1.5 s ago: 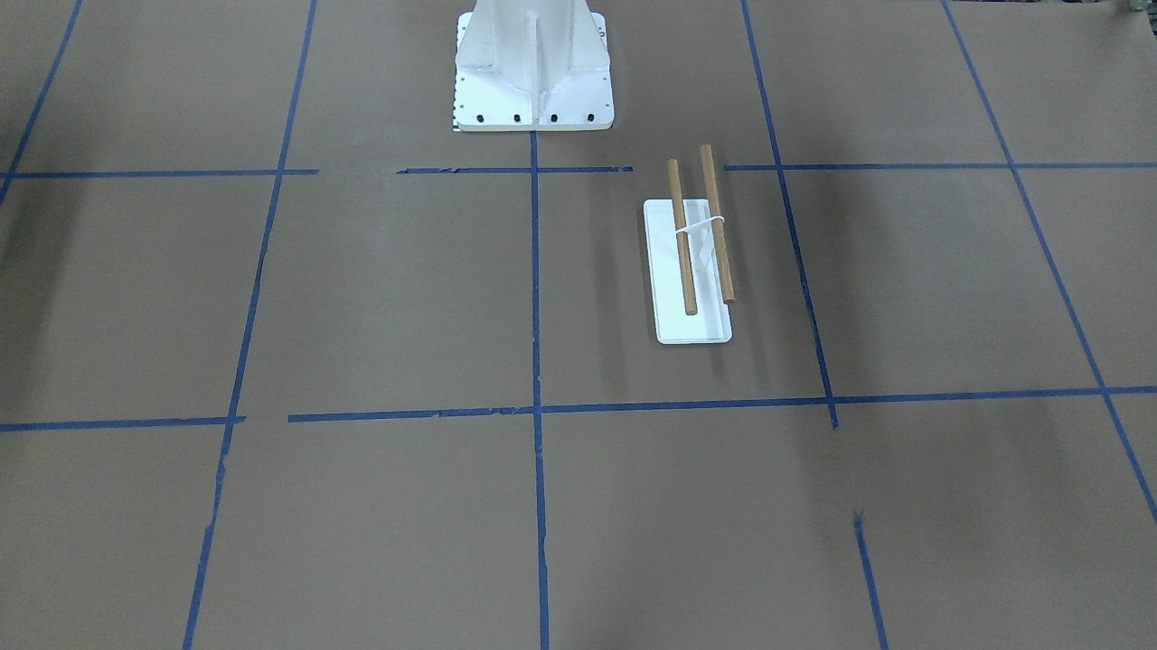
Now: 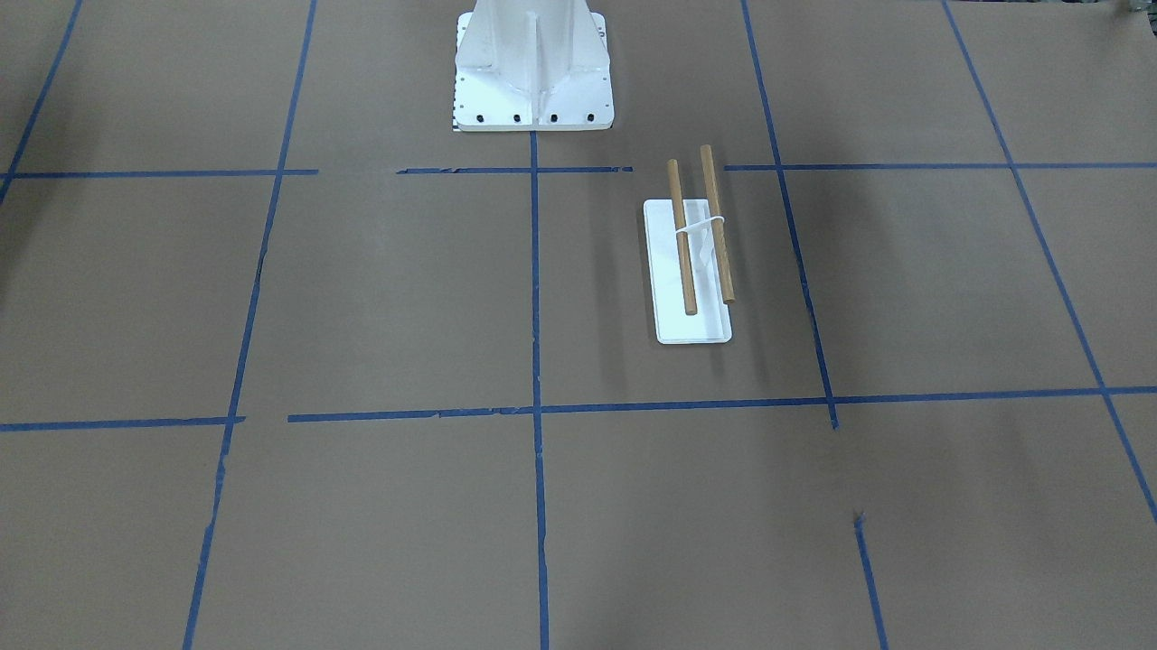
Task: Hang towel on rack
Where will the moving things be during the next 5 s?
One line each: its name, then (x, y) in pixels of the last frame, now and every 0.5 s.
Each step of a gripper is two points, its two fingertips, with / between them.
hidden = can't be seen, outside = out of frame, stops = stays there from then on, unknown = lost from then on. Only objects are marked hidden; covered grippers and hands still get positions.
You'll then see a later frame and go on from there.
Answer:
purple towel: hidden hidden hidden hidden hidden hidden (7, 368) (111, 352) (269, 327) (397, 278) (515, 232)
robot's left gripper: outside outside outside outside outside outside outside (1133, 318)/(1063, 297) (917, 312)/(863, 293) (728, 287)/(673, 269) (643, 266)/(586, 244)
robot's right gripper: outside outside outside outside outside outside outside outside (246, 289)/(240, 292) (439, 237)/(433, 240) (509, 197)/(504, 201)

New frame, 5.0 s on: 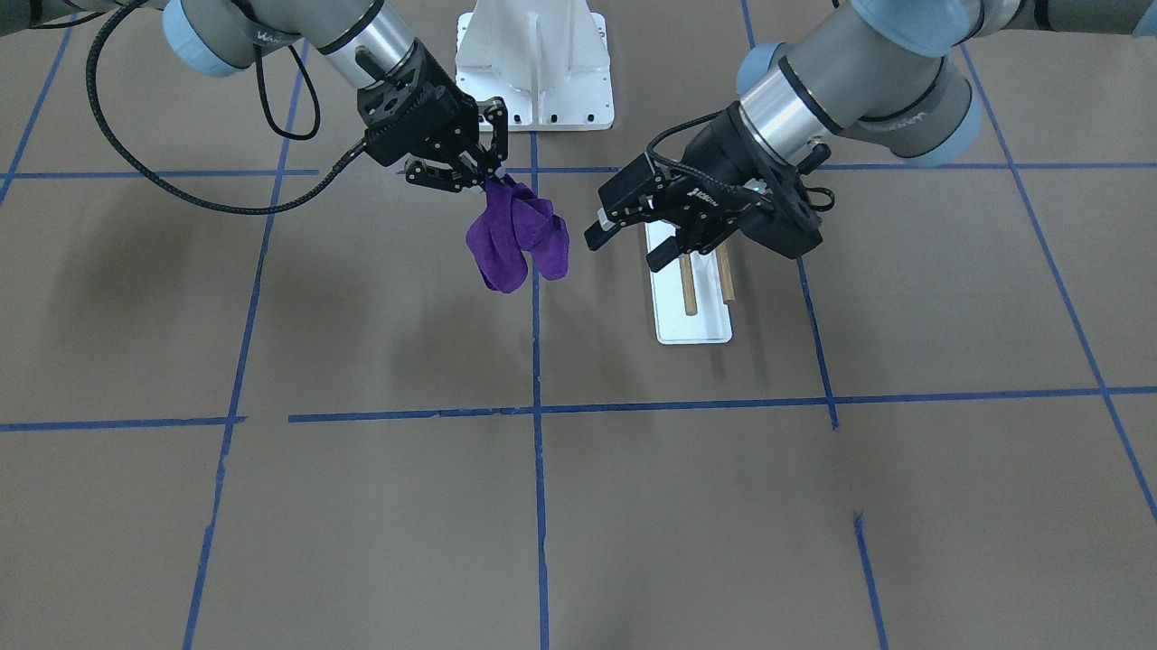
purple towel: (515, 233) (518, 224) (520, 215) (521, 213) (521, 213) (522, 212) (558, 239) (594, 266) (614, 250) (630, 225) (646, 200)
robot's left gripper: (648, 266)/(590, 244) (609, 266)/(557, 246) (588, 257)/(547, 240) (574, 245)/(541, 231) (553, 231)/(552, 230) (551, 225)/(550, 224) (552, 224)/(550, 223) (556, 213)/(554, 213) (583, 184)/(582, 183) (593, 176)/(592, 176) (660, 144)/(659, 144)
robot's right gripper: (508, 199)/(502, 203) (518, 185)/(512, 189) (517, 175)/(512, 179) (518, 173)/(512, 177) (518, 173)/(513, 177) (521, 168)/(511, 176) (534, 136)/(476, 184) (482, 140)/(412, 179) (371, 191)/(286, 208) (277, 221)/(182, 230) (249, 230)/(155, 236)

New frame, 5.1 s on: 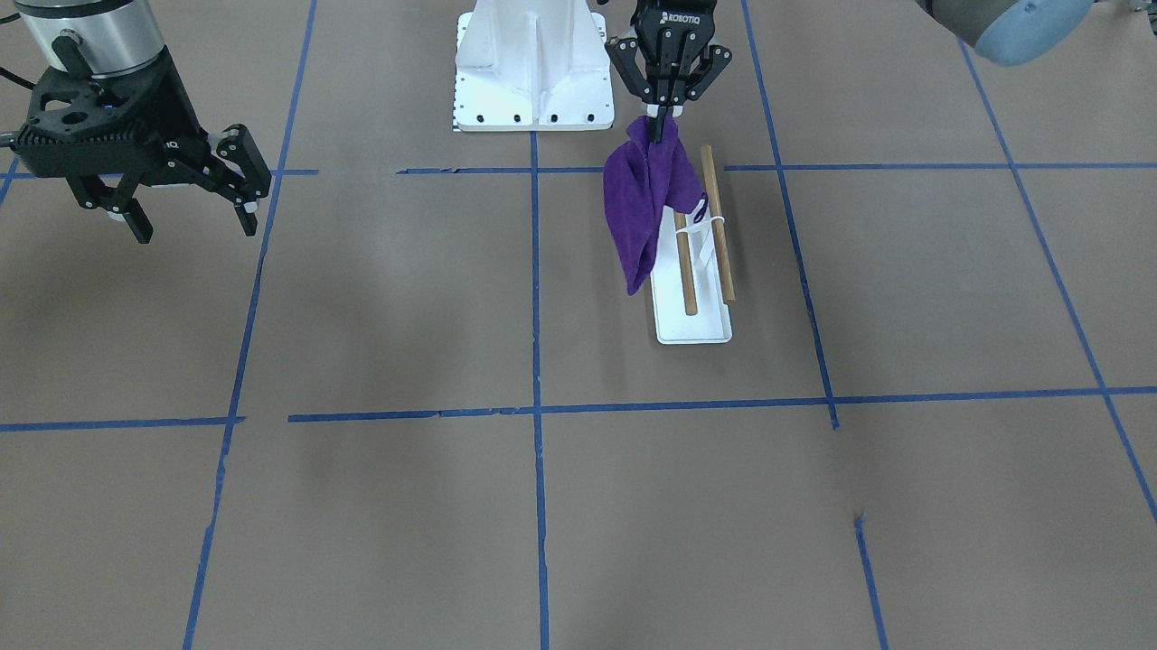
purple towel: (649, 195) (686, 168) (714, 149) (723, 145) (699, 165) (696, 182) (696, 198) stops
robot's left gripper: (672, 140)/(670, 140) (720, 115)/(718, 115) (753, 98)/(751, 98) (751, 95)/(750, 95) (735, 113)/(733, 114) (730, 145)/(729, 145) (738, 182)/(734, 183) (798, 176)/(740, 188) (939, 187)/(839, 196) (1153, 266)/(1030, 256) outside/(1155, 301)
robot's right gripper: (249, 231)/(154, 237) (250, 232)/(156, 238) (256, 231)/(163, 237) (258, 231)/(165, 236) (258, 230)/(165, 235) (258, 229)/(165, 235) (243, 230)/(153, 235) (185, 237)/(92, 241) (32, 249)/outside outside outside

